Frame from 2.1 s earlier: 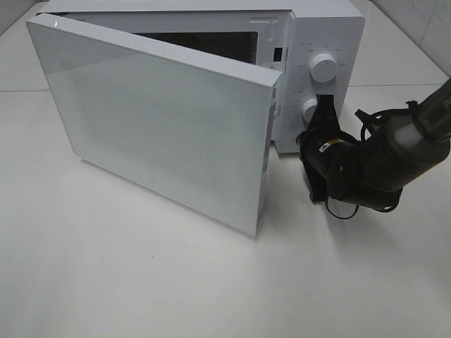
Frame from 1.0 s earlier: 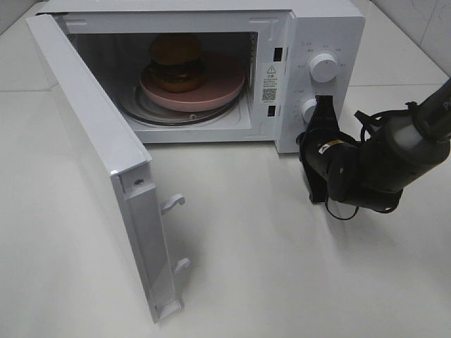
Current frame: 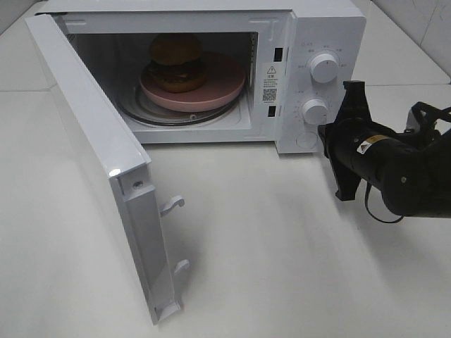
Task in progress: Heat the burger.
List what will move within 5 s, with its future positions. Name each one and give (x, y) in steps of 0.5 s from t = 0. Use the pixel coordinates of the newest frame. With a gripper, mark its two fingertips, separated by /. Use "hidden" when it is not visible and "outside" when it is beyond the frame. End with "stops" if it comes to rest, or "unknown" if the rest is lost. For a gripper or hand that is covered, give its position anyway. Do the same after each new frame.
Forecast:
right gripper: (322, 128)/(321, 134) (325, 123)/(325, 129) (317, 116)/(329, 150) (354, 170)/(339, 198) (386, 168)/(356, 195) (402, 152)/(374, 201) (381, 120)/(352, 172) (325, 114)/(303, 160) (263, 116)/(249, 156) (227, 111)/(217, 149) (207, 103)/(198, 140)

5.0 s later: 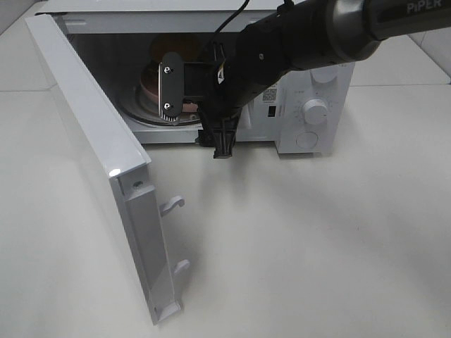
pink plate: (193, 82) (193, 82) (193, 82) (193, 82) (194, 85) (195, 89) (195, 95) (195, 101) (193, 101) (200, 105) (220, 119)
burger: (176, 63) (176, 63) (176, 63) (176, 63) (176, 65) (177, 69) (175, 76) (172, 84) (166, 85) (168, 94) (185, 111)
right gripper: (207, 103)/(198, 140) (193, 96)/(185, 130) (191, 90)/(183, 121) (191, 91)/(185, 115) (190, 98)/(185, 114) (189, 104)/(186, 115) (194, 112)/(191, 123) (199, 120)/(197, 132) (210, 128)/(207, 141) (230, 140)/(227, 152) (256, 153)/(253, 164)

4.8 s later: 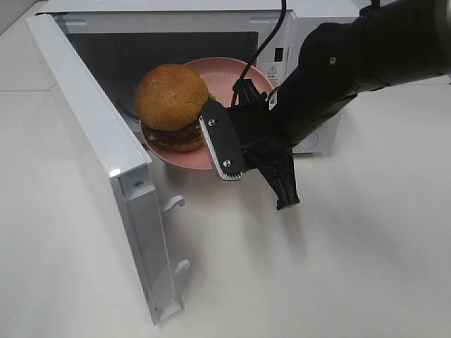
pink plate: (210, 114) (235, 125) (262, 145) (290, 167) (324, 186) (379, 193) (423, 193) (448, 189) hidden hidden hidden
burger: (174, 108) (200, 115) (228, 130) (255, 146) (289, 159) (346, 159) (396, 157) (426, 155) hidden hidden hidden
right gripper: (245, 149)/(243, 160) (271, 159)/(269, 170) (290, 185)/(286, 198) (307, 216)/(300, 230) (330, 241)/(322, 255) (375, 243)/(368, 257) (410, 240)/(404, 253) (420, 229)/(412, 242) outside outside outside

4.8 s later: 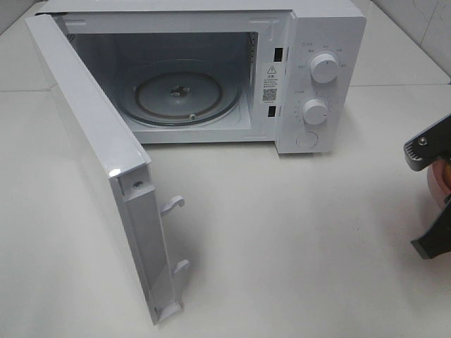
right gripper: outside outside outside outside outside (447, 196)/(428, 214) (440, 169)/(412, 187) (446, 154)/(423, 175) outside outside outside

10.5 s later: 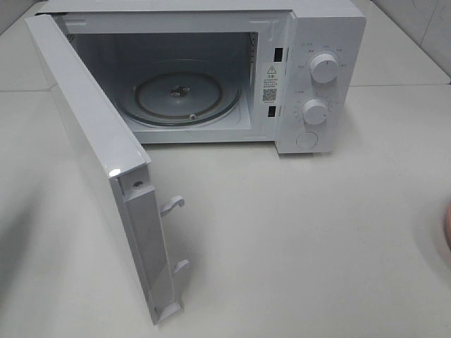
white microwave door: (101, 158) (101, 158) (101, 158) (106, 156) (144, 132) (154, 118) (163, 104) (170, 94) (171, 90) (172, 88) (173, 87)
left gripper: outside outside (25, 99)/(26, 105) (57, 101)/(58, 107) (90, 86)/(92, 92) (114, 83)/(116, 89) (138, 79)/(140, 85) (164, 76)/(166, 82) (194, 74)/(196, 79) (217, 66)/(218, 71) (221, 74)/(226, 64)

